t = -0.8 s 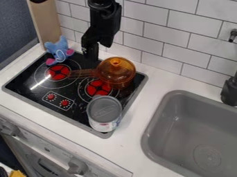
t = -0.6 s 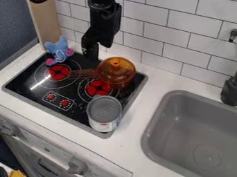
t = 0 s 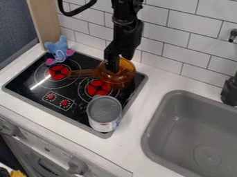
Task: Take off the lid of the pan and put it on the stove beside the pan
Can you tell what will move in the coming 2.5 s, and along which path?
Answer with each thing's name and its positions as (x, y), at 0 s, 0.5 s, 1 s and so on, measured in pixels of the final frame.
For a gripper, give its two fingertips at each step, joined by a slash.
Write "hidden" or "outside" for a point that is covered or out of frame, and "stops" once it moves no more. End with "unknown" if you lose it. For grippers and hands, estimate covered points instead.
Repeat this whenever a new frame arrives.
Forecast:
amber transparent lid: (116, 69) (116, 68) (116, 67) (106, 64) (82, 56) (82, 56)
black robot gripper: (114, 73)/(129, 60) (119, 73)/(132, 62) (120, 71)/(129, 64) (115, 68)/(122, 62) (100, 59)/(105, 58) (83, 61)/(87, 59)

